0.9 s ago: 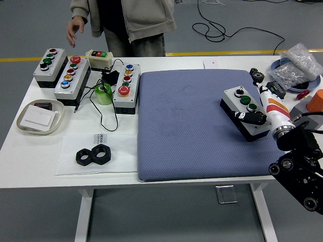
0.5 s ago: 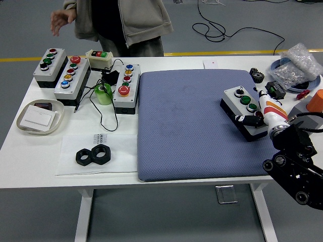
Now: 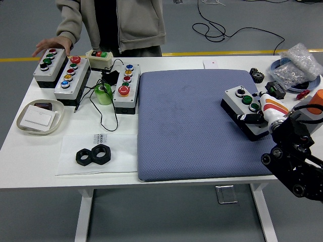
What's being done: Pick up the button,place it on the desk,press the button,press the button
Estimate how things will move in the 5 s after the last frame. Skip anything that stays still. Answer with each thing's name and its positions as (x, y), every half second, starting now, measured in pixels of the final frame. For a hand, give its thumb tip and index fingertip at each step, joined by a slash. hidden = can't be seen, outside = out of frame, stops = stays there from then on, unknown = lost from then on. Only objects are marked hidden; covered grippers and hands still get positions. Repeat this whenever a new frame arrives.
grey four-button control box: (247, 112) (240, 115) (214, 128) (204, 141) (208, 140) (210, 141) stops
grey four-button control box: (50, 68) (50, 68) (50, 68) (50, 68) (50, 68) (50, 68) (48, 68) (48, 68) (48, 68) (63, 48) (140, 42)
white and black robot hand: (234, 117)/(252, 95) (232, 122)/(245, 99) (213, 140)/(210, 109) (206, 153)/(194, 120) (209, 152)/(194, 112) (211, 152)/(195, 112) (227, 135)/(221, 87) (247, 127)/(242, 95) (242, 141)/(233, 121) (238, 144)/(227, 131) (239, 145)/(230, 132)
human hand on the left: (68, 55)/(33, 56) (66, 39)/(39, 44) (69, 38)/(36, 37) (47, 18)/(17, 26) (23, 14)/(8, 13) (65, 58)/(40, 61) (44, 42)/(21, 34) (41, 39)/(19, 28) (59, 62)/(31, 55) (77, 44)/(50, 44) (152, 35)/(143, 50)
human hand on the right: outside (161, 47)/(164, 52) (165, 45)/(161, 51) (160, 47)/(156, 52) (156, 50)/(154, 55) (154, 50)/(152, 55) (156, 50)/(154, 55) (157, 50)/(154, 55) (159, 49)/(156, 54) (160, 48)/(156, 54) (162, 47)/(159, 52)

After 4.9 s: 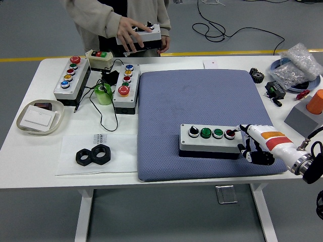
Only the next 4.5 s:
grey four-button control box: (211, 141) (210, 141) (210, 141) (210, 141) (210, 141) (210, 141) (210, 141) (210, 141) (214, 133) (240, 113)
grey four-button control box: (139, 38) (142, 55) (144, 58) stops
white and black robot hand: (239, 145)/(230, 133) (239, 142)/(228, 130) (230, 138)/(219, 128) (228, 143)/(217, 131) (228, 145)/(218, 132) (236, 115)/(226, 95) (259, 89)/(267, 75) (271, 98)/(283, 84) (274, 100)/(288, 85) (275, 100)/(291, 85)
human hand on the left: (151, 31)/(142, 46) (154, 50)/(145, 64) (155, 55)/(143, 67) (139, 41)/(141, 52) (141, 36)/(141, 49) (138, 37)/(132, 50) (136, 34)/(131, 46) (195, 107)/(179, 122) (205, 109)/(201, 137) (240, 90)/(227, 112)
human hand on the right: (162, 47)/(158, 52) (162, 46)/(160, 52) (163, 47)/(161, 52) (171, 49)/(167, 54) (192, 54)/(189, 59) outside outside (215, 54)/(213, 58) (214, 54)/(212, 58) outside

